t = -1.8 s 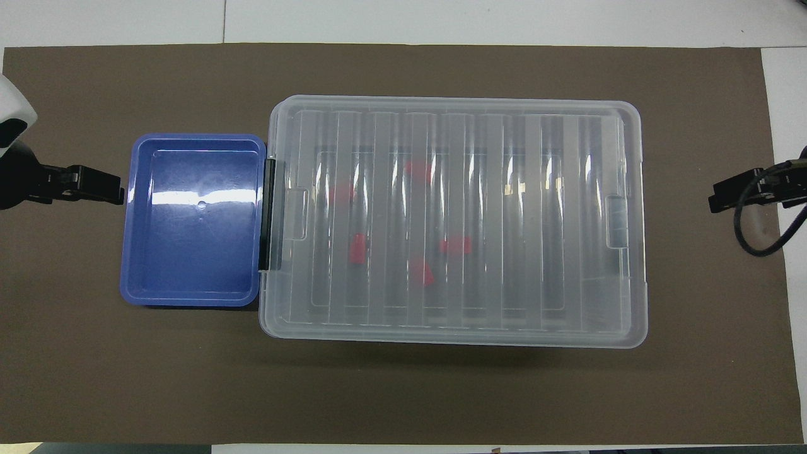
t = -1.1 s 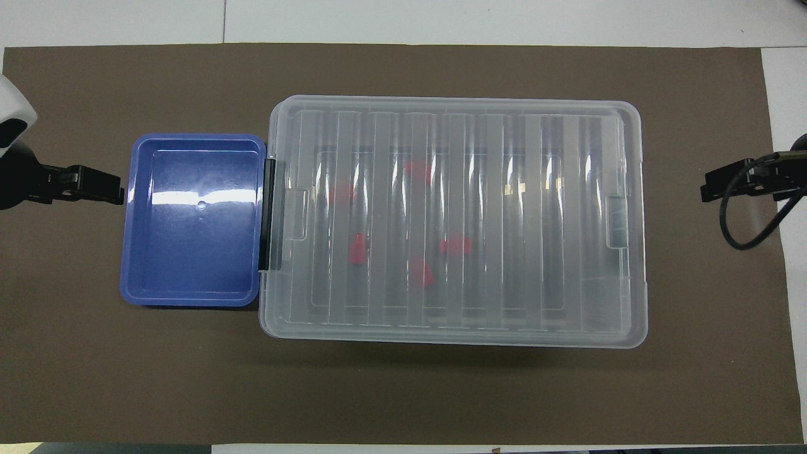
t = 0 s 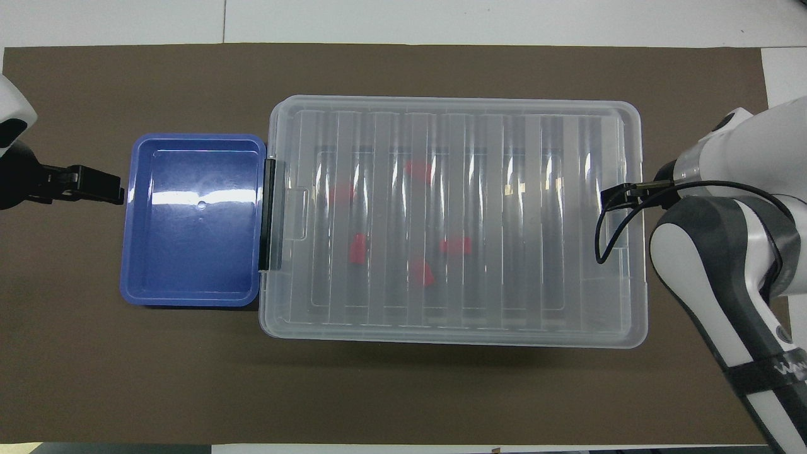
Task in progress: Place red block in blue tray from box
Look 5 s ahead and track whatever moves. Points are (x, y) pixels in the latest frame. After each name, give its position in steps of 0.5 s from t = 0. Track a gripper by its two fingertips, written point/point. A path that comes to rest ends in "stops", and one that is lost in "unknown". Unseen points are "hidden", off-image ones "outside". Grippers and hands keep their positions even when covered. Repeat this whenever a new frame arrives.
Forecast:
clear ribbed plastic lid: (455, 221) (465, 221) (477, 221) (505, 222) (529, 223) (549, 223) (566, 223) (579, 223) (590, 224) stops
robot's left gripper: (113, 193)/(45, 194) (113, 193)/(45, 194) (113, 193)/(45, 194) (114, 195)/(46, 195) (117, 195)/(49, 195) (160, 192)/(94, 187) (282, 211)/(222, 206) (352, 228)/(299, 230) (368, 248)/(320, 250) (380, 252)/(336, 253) (378, 257)/(338, 258)
robot's right gripper: (662, 202)/(610, 204) (684, 208)/(633, 210) (698, 209)/(646, 212) (727, 210)/(676, 215) (748, 213)/(697, 218) (771, 214)/(720, 221) (788, 216)/(738, 224) (802, 219)/(751, 228) outside/(761, 230) outside/(767, 221) (799, 189)/(740, 201)

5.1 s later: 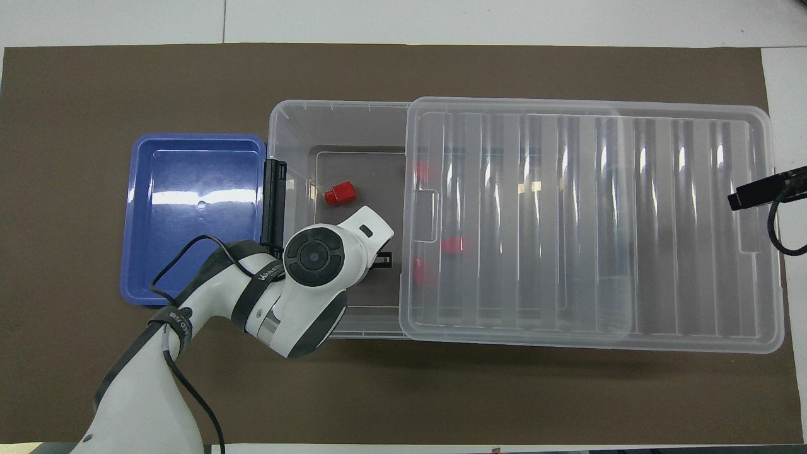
red block: hidden hidden hidden (202, 211) (174, 209) (196, 210) (201, 214) stops
robot's left gripper: (375, 256)/(340, 257) (356, 256)/(339, 257) (323, 257)/(303, 259) (208, 220)/(188, 221) (180, 217)/(162, 218) (200, 216)/(183, 216) (205, 207)/(158, 205) (150, 181)/(89, 179) (110, 182)/(41, 181) (92, 184)/(23, 185) (92, 184)/(23, 185)
robot's right gripper: (795, 189)/(735, 201) (768, 197)/(705, 208) (769, 199)/(707, 208) (769, 199)/(707, 208) (769, 199)/(707, 208) (769, 199)/(707, 209) (769, 199)/(707, 209) (771, 201)/(709, 210) (781, 202)/(719, 209) outside/(758, 204) outside

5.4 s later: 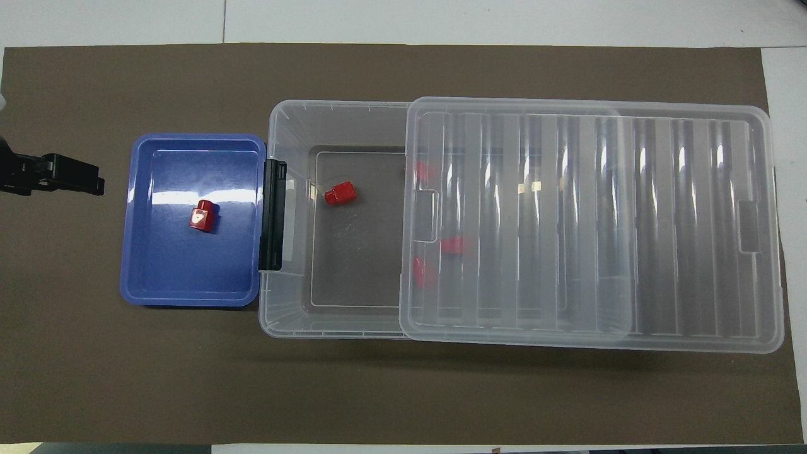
clear ribbed plastic lid: (590, 224) (585, 224) (560, 223) (525, 222) (499, 221) (480, 221) (477, 221) (457, 220) (445, 219) stops
robot's right gripper: outside (771, 200)/(770, 200) (739, 197)/(739, 197) (708, 197)/(708, 197) (682, 198)/(682, 198) (665, 200)/(665, 200) (661, 199)/(660, 199) (637, 201)/(637, 201) (647, 201)/(646, 201) (716, 202)/(689, 206) (774, 208)/(709, 215)

